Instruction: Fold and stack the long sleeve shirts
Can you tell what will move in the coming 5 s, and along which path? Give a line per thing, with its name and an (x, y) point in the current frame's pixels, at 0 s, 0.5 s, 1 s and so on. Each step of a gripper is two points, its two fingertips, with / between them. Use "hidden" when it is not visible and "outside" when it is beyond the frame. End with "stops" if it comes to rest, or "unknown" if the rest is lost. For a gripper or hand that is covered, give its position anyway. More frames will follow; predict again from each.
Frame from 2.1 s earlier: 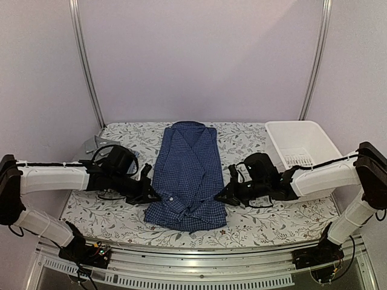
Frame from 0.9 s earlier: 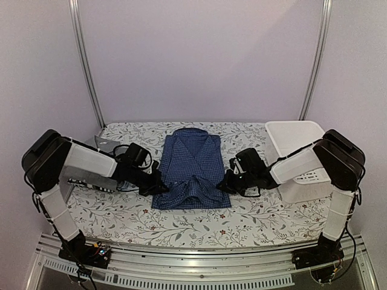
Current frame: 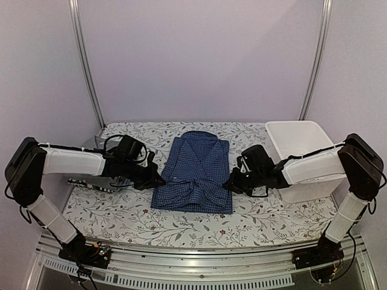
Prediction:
robot's left gripper: (164, 183)/(164, 183) (157, 181)/(168, 176) (151, 182)/(163, 177) (154, 204)/(164, 201) (163, 200)/(165, 200) (170, 175)/(170, 175) (162, 155)/(172, 150) (158, 164)/(164, 162) (161, 171)/(165, 169) (165, 165)/(169, 164) (163, 166)/(165, 166)
robot's right gripper: (224, 186)/(224, 186) (218, 179)/(227, 184) (218, 182)/(231, 185) (218, 199)/(232, 199) (221, 198)/(226, 198) (221, 172)/(221, 172) (219, 154)/(230, 155) (209, 188)/(212, 187) (203, 186)/(207, 186) (204, 155)/(212, 156) (206, 158)/(214, 159)

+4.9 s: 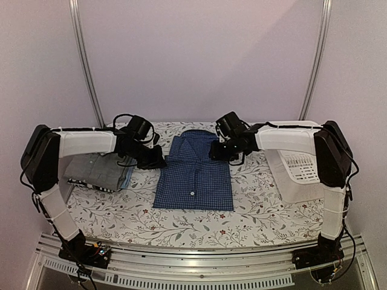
robot's right gripper: (208, 157)/(217, 157) (199, 175)/(202, 175) (194, 178)/(199, 178) (192, 166)/(199, 168) (200, 155)/(210, 157) (187, 161)/(191, 162) (196, 167)/(200, 168) (216, 161)/(219, 162) (224, 163)/(226, 164) stops

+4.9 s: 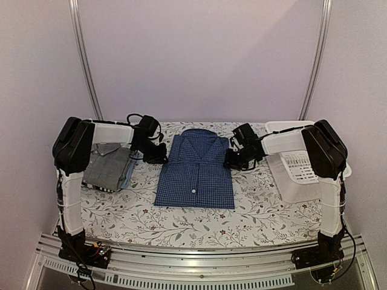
robot's left gripper: (164, 162)/(167, 161) (160, 153)/(168, 152) (158, 174)/(161, 173) (159, 206)/(161, 205) (155, 205)/(158, 205) (150, 205)/(154, 204) (151, 207)/(155, 206) (156, 206)/(158, 205) (157, 206)/(157, 206) (152, 208)/(152, 208) (154, 158)/(154, 158)
robot's right gripper: (224, 165)/(227, 166) (227, 159)/(232, 160) (222, 181)/(228, 182) (226, 202)/(231, 202) (231, 207)/(237, 208) (230, 208)/(235, 209) (231, 207)/(235, 207) (232, 207)/(235, 207) (234, 207)/(234, 207) (235, 212)/(235, 212) (230, 157)/(230, 157)

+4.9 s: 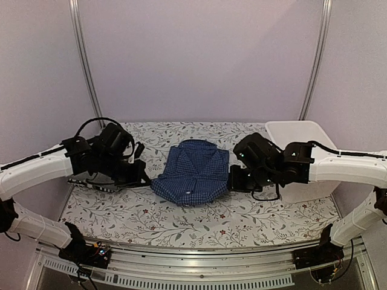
blue checked shirt: (195, 173) (197, 163) (195, 186) (193, 189) (193, 186) (193, 185) stops
robot's left gripper: (150, 183)/(150, 183) (169, 148)/(169, 148) (159, 171)/(159, 171) (153, 166)/(153, 166) (151, 153)/(160, 149) (162, 166)/(164, 165) (176, 176)/(177, 176) (173, 176)/(174, 176) (164, 175)/(165, 175) (156, 180)/(161, 178) (160, 199)/(162, 198)
robot's right gripper: (229, 184)/(229, 184) (228, 145)/(228, 145) (228, 174)/(228, 174) (234, 165)/(234, 165) (229, 151)/(239, 152) (201, 159)/(207, 159) (199, 167)/(204, 167) (205, 164)/(212, 164) (218, 164)/(224, 165) (217, 155)/(224, 155) (203, 162)/(211, 161)

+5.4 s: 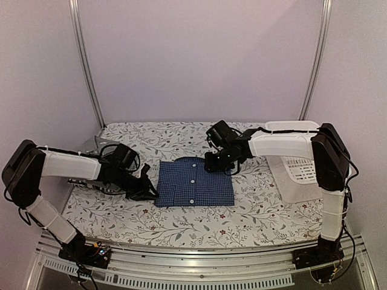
blue checked shirt: (195, 183) (195, 183) (195, 183) (195, 183) (194, 183) (183, 186) (171, 182) (158, 169) (150, 159) (151, 157) (165, 161)
robot's left gripper: (155, 198)/(158, 196) (152, 186)/(160, 183) (157, 183)/(163, 181) (160, 182)/(165, 180) (166, 181)/(167, 181) (152, 175)/(152, 175) (147, 168)/(147, 168) (150, 146)/(150, 146) (154, 134)/(154, 134) (157, 130)/(157, 130) (161, 132)/(161, 132)
robot's right gripper: (205, 169)/(213, 168) (218, 177)/(227, 176) (224, 183)/(233, 183) (227, 187)/(234, 187) (228, 188)/(235, 188) (216, 182)/(222, 182) (204, 186)/(207, 186) (186, 185)/(189, 186) (161, 178)/(164, 179) (156, 177)/(159, 178) (173, 161)/(181, 163)

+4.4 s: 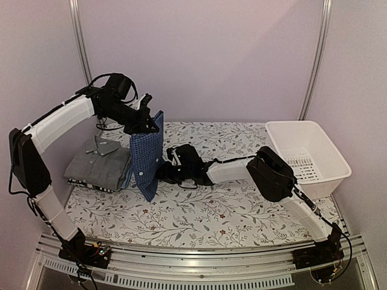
blue checked shirt: (147, 156) (161, 160) (183, 175) (190, 182) (190, 182) (191, 182) (187, 176) (194, 185) (197, 189) (197, 189) (200, 188)
robot's left gripper: (157, 130)/(157, 130) (158, 131)/(158, 131) (210, 158)/(216, 157) (189, 150)/(202, 146) (152, 169)/(165, 165) (158, 182)/(167, 179) (164, 170)/(164, 170) (155, 177)/(165, 174) (162, 176)/(167, 174) (151, 168)/(157, 166) (148, 169)/(156, 167)
robot's right gripper: (153, 176)/(156, 178) (167, 172)/(173, 174) (222, 136)/(232, 140) (227, 163)/(239, 166) (218, 185)/(232, 187) (214, 183)/(224, 184) (212, 172)/(212, 172) (230, 185)/(242, 184) (205, 171)/(216, 171) (184, 193)/(198, 191) (189, 196)/(203, 193)

